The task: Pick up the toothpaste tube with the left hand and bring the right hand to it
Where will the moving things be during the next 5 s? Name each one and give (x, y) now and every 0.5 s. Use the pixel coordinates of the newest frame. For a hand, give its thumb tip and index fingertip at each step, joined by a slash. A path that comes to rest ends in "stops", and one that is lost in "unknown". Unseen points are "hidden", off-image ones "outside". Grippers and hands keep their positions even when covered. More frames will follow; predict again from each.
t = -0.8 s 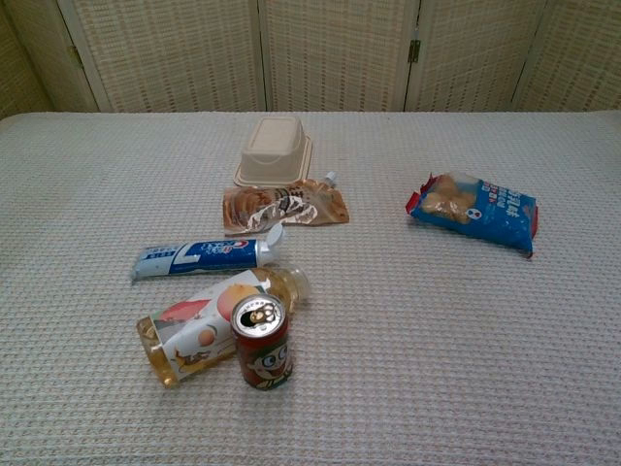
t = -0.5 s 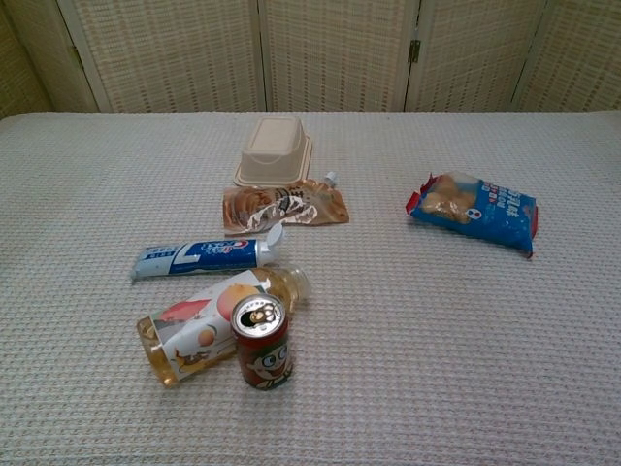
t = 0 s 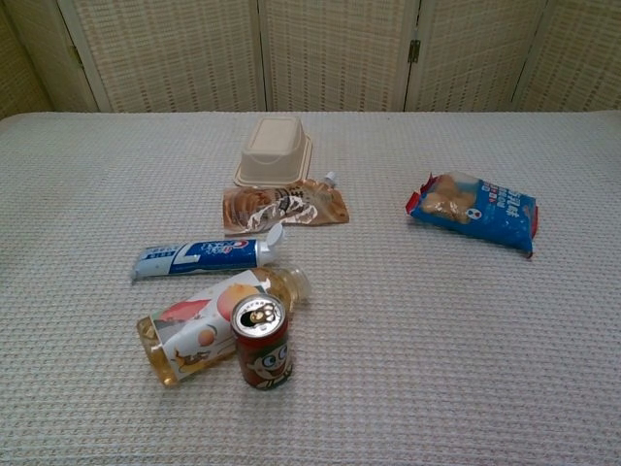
blue and white toothpaste tube: (208, 256) (208, 256) (208, 256) (208, 256) (210, 256) (208, 252) (208, 250) (207, 233) (226, 208) (258, 192) (271, 188)
left robot hand: outside outside (108, 248)/(157, 170) (169, 264)/(215, 189) (185, 270)/(229, 197) (190, 264)/(215, 226) (197, 261)/(213, 237) (200, 243)/(209, 223) (218, 220)/(225, 197) (249, 205)/(255, 178) (262, 203)/(267, 174)
right robot hand: outside outside outside outside outside outside outside outside (619, 150)/(584, 43) (488, 195)/(411, 107) (439, 212)/(359, 135)

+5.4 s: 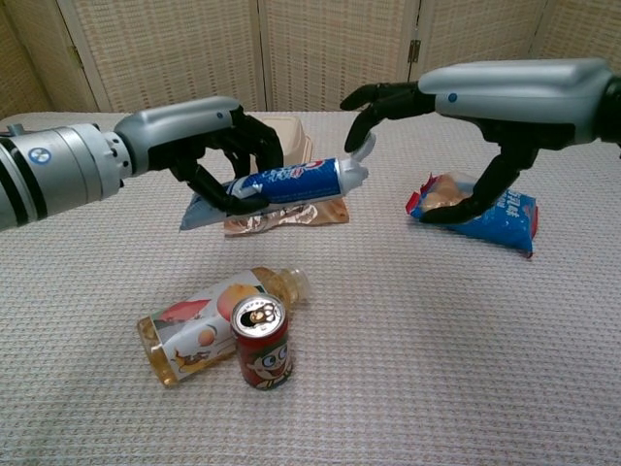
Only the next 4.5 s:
blue and white toothpaste tube: (278, 187) (273, 183) (271, 167) (289, 156) (301, 142) (301, 134) (297, 130) (288, 128) (254, 154) (196, 219)
left robot hand: (268, 203)/(273, 174) (266, 194)/(268, 166) (261, 182)/(261, 153) (278, 174)/(277, 143) (289, 162)/(287, 129) (293, 155)/(289, 121) (293, 149)/(287, 116) (285, 145)/(278, 114) (252, 170)/(249, 141) (199, 227)/(203, 207)
right robot hand: (421, 218)/(347, 149) (437, 227)/(372, 158) (436, 189)/(369, 90) (379, 85)/(327, 21) (346, 42)/(304, 6) (319, 18)/(285, 1) (312, 3)/(282, 0) (352, 0)/(311, 0) (398, 0)/(344, 0) outside

